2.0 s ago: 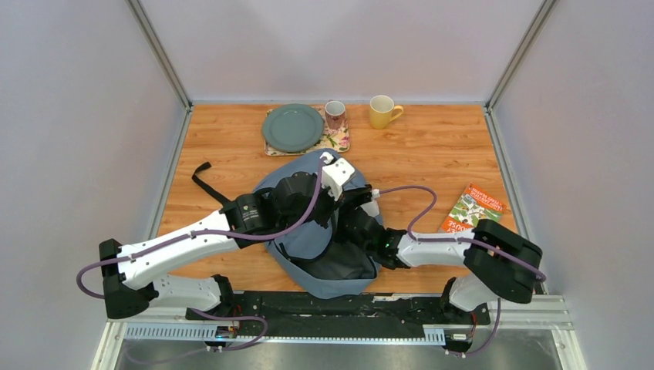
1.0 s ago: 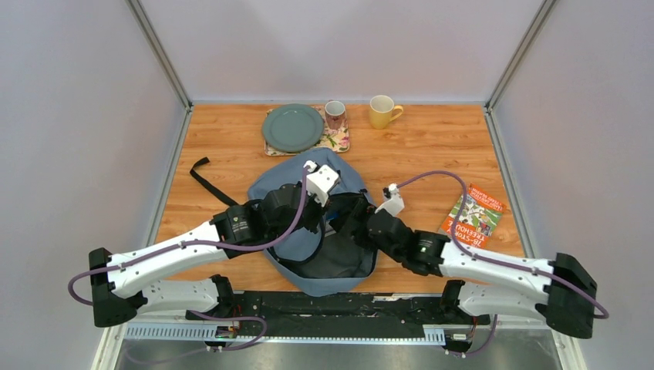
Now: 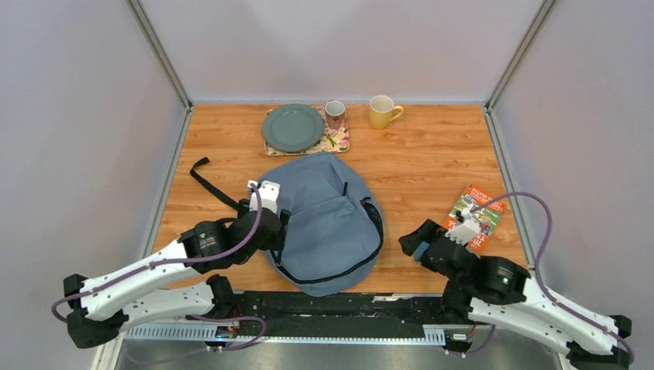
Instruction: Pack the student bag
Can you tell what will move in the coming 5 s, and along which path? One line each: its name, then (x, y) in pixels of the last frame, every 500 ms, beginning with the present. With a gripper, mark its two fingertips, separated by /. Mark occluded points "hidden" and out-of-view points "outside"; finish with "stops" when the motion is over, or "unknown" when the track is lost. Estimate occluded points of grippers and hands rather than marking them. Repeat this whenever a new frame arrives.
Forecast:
blue backpack: (317, 222) (316, 221) (310, 217) (304, 213) stops
orange paperback book: (473, 218) (473, 218) (473, 218) (473, 218) (473, 218) (473, 218) (473, 218) (468, 215) (437, 201) (416, 195) (411, 193)
robot's left gripper: (260, 223)/(284, 230) (254, 246)/(278, 248) (263, 246)/(286, 246) (260, 228)/(282, 228) (251, 222)/(274, 224) (248, 220)/(272, 222) (253, 223)/(275, 226) (253, 221)/(276, 225) (260, 220)/(281, 223) (270, 211)/(291, 215) (296, 183)/(316, 187)
robot's right gripper: (401, 239)/(425, 251) (377, 254)/(401, 264) (356, 247)/(378, 260) (337, 234)/(362, 243) (386, 223)/(412, 236) (460, 207)/(486, 231) (487, 215)/(506, 243) (469, 214)/(489, 238) (431, 197)/(453, 212) (406, 196)/(431, 206) (418, 196)/(444, 207)

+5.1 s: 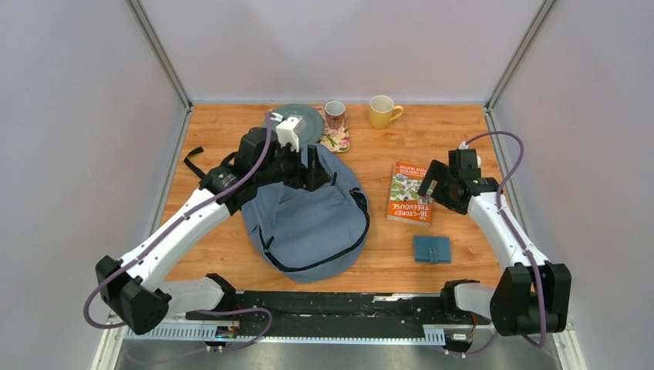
robot's left gripper: (310, 172)/(330, 177) (347, 159)/(367, 164) (384, 170)/(403, 175) (391, 196)/(408, 197) (397, 195)/(409, 194) (390, 209)/(403, 208) (395, 208)/(404, 207) (406, 200)/(410, 199) (401, 203)/(403, 203) (408, 204)/(408, 204) (405, 211)/(405, 211)
robot's right gripper: (422, 192)/(448, 204) (430, 189)/(453, 205) (426, 191)/(444, 210) (421, 193)/(437, 211) (417, 207)/(430, 219) (417, 208)/(430, 221) (417, 208)/(430, 221) (416, 208)/(428, 221) (414, 209)/(429, 224) (414, 209)/(430, 224) (440, 181)/(457, 200)

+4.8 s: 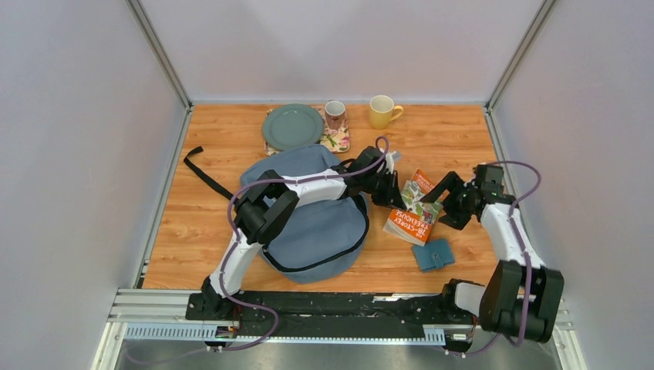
orange paperback book: (415, 207) (407, 193) (382, 190) (353, 196) (338, 202) (333, 205) (332, 214) (332, 222) (332, 222) (321, 219) (318, 211)
robot's left gripper: (405, 209)/(405, 209) (405, 192)/(405, 192) (358, 196)/(358, 196) (333, 203)/(333, 203) (320, 216)/(320, 216) (314, 214)/(320, 219) (307, 197)/(326, 209) (315, 194)/(324, 205) (324, 205)/(325, 208) (315, 208)/(318, 210) (306, 198)/(310, 199)
robot's right gripper: (422, 199)/(439, 217) (444, 186)/(461, 205) (429, 188)/(443, 201) (355, 211)/(371, 213) (342, 201)/(360, 204) (340, 204)/(342, 204) (340, 211)/(342, 211) (339, 219)/(341, 218) (339, 217)/(340, 215) (365, 195)/(379, 196) (367, 196)/(383, 201)

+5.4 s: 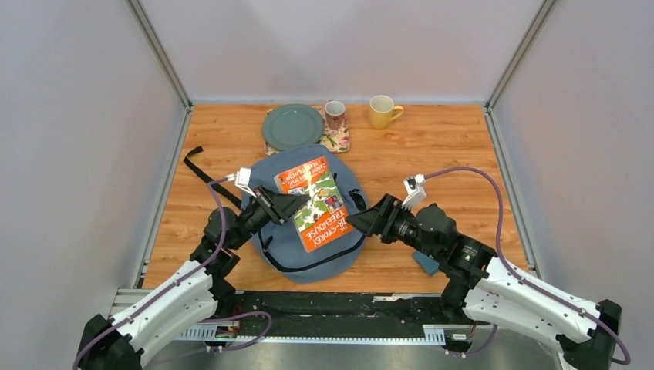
orange paperback book: (315, 203) (308, 190) (306, 188) (331, 191) (372, 194) (413, 196) (412, 199) (409, 201) (407, 203) (409, 204) (406, 208)
robot's left gripper: (305, 194)/(307, 194) (296, 178)/(297, 178) (294, 183)/(294, 182) (288, 186)/(303, 186) (264, 204)/(285, 212) (299, 217)/(314, 232) (319, 239)/(330, 256) (323, 244)/(334, 262) (329, 249)/(332, 254) (332, 256)/(333, 258) (328, 233)/(328, 233)
robot's right gripper: (347, 218)/(361, 222) (336, 220)/(345, 224) (319, 210)/(321, 211) (359, 212)/(362, 212) (403, 215)/(407, 217) (416, 218)/(420, 220) (416, 220)/(420, 222) (409, 222)/(413, 225) (409, 223)/(413, 225) stops

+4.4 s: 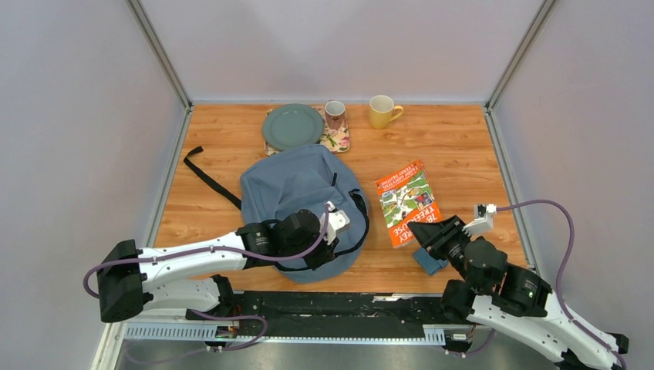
orange paperback book: (409, 203) (410, 205) (382, 225) (357, 234) (335, 225) (316, 217) (321, 218) hidden hidden hidden hidden
robot's left gripper: (331, 254)/(333, 258) (329, 242)/(329, 242) (323, 201)/(323, 201) (325, 196)/(325, 196) (329, 200)/(329, 200) (330, 201)/(330, 201) (329, 203)/(329, 203) (331, 208)/(331, 208) stops
robot's right gripper: (411, 224)/(414, 226) (411, 225)/(415, 228) (394, 236)/(397, 238) (364, 249)/(367, 253) (334, 237)/(336, 240) (321, 226)/(322, 230) (328, 227)/(330, 231) (304, 213)/(306, 217) (302, 200)/(304, 205) (308, 198)/(317, 213) (318, 216)/(334, 230)

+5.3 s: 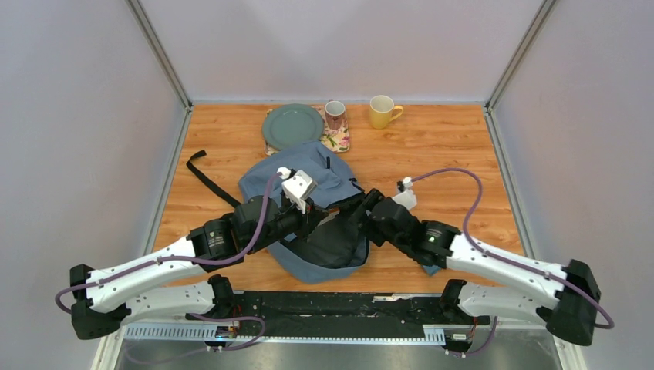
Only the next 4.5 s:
robot's left gripper: (327, 211)/(328, 211) (318, 208)/(335, 224) (265, 212)/(293, 222) (260, 214)/(288, 223) (264, 215)/(292, 225) (263, 215)/(291, 225) (260, 214)/(288, 222) (260, 215)/(287, 223) (259, 216)/(286, 223) (247, 223)/(277, 229)
robot's right gripper: (343, 211)/(359, 225) (386, 226)/(403, 240) (360, 231)/(379, 243) (367, 231)/(379, 239) (368, 234)/(377, 238) (369, 233)/(369, 233) (355, 212)/(355, 212) (362, 229)/(362, 229) (377, 222)/(394, 231) (355, 237)/(376, 249)

